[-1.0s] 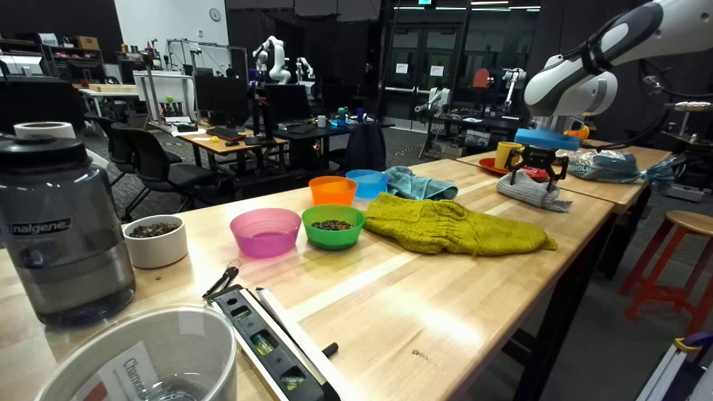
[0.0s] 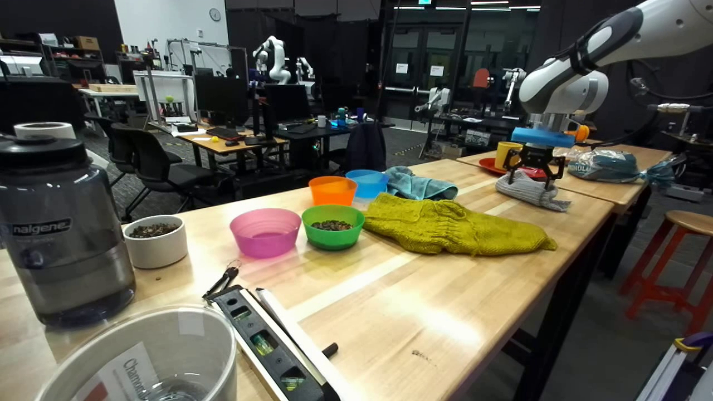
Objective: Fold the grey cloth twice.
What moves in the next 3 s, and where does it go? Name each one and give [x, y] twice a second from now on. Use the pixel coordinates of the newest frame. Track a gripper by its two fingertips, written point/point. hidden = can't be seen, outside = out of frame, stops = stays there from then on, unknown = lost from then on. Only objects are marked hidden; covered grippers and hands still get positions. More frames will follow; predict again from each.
gripper: [543, 192]/[511, 185] [549, 177]/[517, 170] [544, 166]/[513, 159] [538, 154]/[510, 148] [530, 147]/[503, 142] [515, 140]/[490, 137] [501, 137]/[477, 135]

